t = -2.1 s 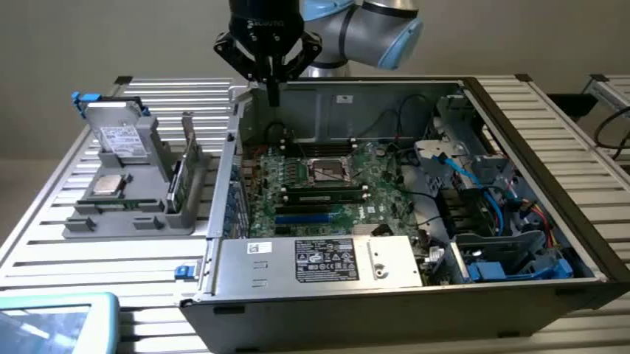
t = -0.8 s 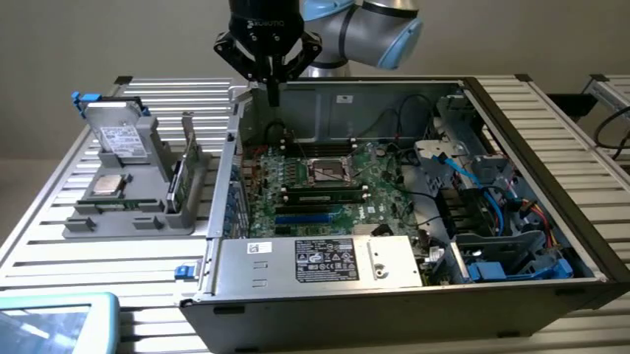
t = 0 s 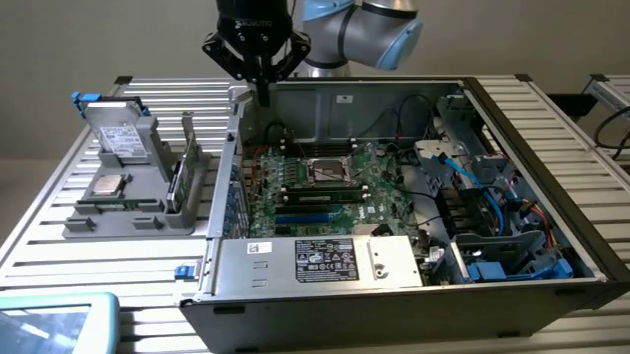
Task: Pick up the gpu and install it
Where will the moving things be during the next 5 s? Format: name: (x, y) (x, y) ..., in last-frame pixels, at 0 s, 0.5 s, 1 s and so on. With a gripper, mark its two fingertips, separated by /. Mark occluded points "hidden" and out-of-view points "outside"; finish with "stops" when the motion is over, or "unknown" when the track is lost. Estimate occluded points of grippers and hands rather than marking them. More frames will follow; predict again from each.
gripper: (263, 101)/(262, 101) (253, 102)/(253, 102) (244, 102)/(244, 102) (229, 102)/(228, 102) (212, 102)/(212, 102) (199, 103)/(199, 103) (184, 103)/(184, 103) (172, 103)/(172, 103) (166, 103)/(166, 103) (163, 99)/(162, 99) (157, 98)/(156, 98)

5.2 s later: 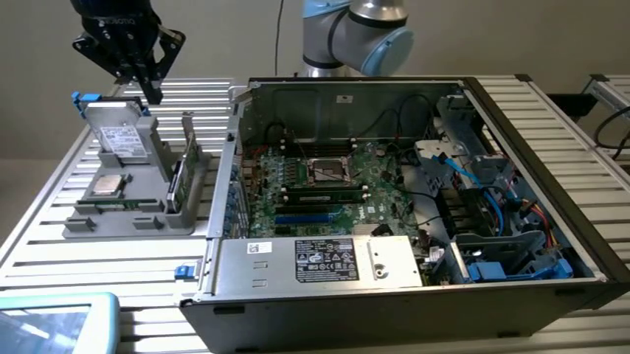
gripper: (155, 99)/(155, 99) (155, 99)/(155, 99) (155, 99)/(155, 99) (155, 99)/(155, 99) (155, 99)/(155, 99) (162, 99)/(148, 99) (169, 100)/(142, 99) (170, 105)/(143, 104) (170, 110)/(143, 109) (169, 115)/(142, 115) (170, 120)/(144, 120)

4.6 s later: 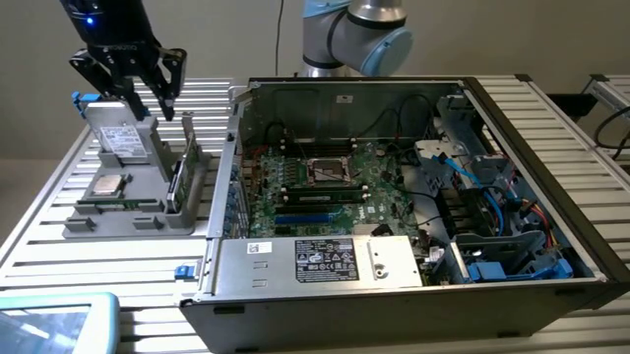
gripper: (169, 116)/(143, 116) (170, 121)/(144, 120) (170, 124)/(144, 124) (170, 125)/(144, 124) (172, 129)/(146, 129) (173, 134)/(148, 133) (175, 138)/(150, 138) (177, 143)/(152, 142) (178, 146)/(153, 145) stops

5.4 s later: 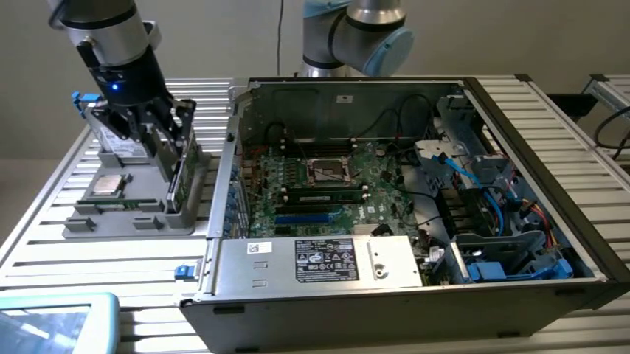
gripper: (178, 153)/(153, 152) (180, 155)/(155, 155) (181, 159)/(157, 160) (183, 163)/(159, 164) (186, 167)/(163, 167) (188, 170)/(164, 171) (189, 172)/(166, 173) stops

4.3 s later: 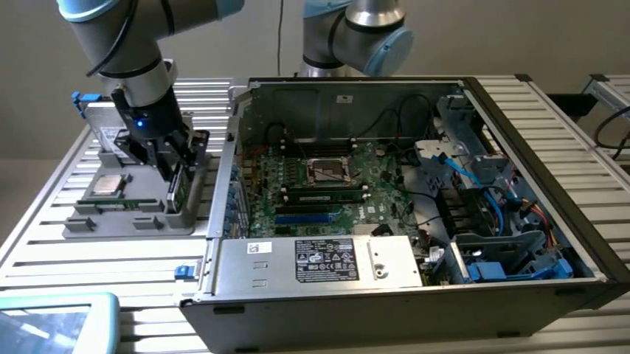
graphics card: (183, 175) (183, 175) (183, 175) (183, 175) (183, 175) (183, 175) (183, 175) (183, 175) (181, 172) (180, 169) (178, 163)

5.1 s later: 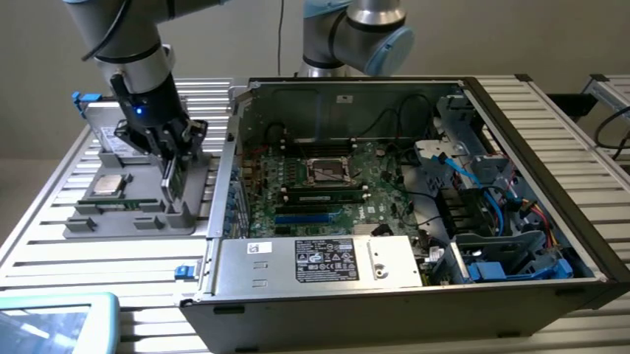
graphics card: (177, 162) (173, 153) (168, 144) (165, 132) (165, 120) (167, 108) (179, 96) (190, 84) (201, 71) (216, 64) (229, 61)
gripper: (183, 165)/(172, 165) (179, 155)/(168, 155) (175, 145)/(164, 145) (171, 134)/(159, 134) (169, 122)/(157, 122) (173, 109)/(161, 109) (182, 96)/(169, 95) (194, 82)/(180, 82) (207, 68)/(194, 68) (223, 61)/(209, 60) (239, 58)/(225, 58)

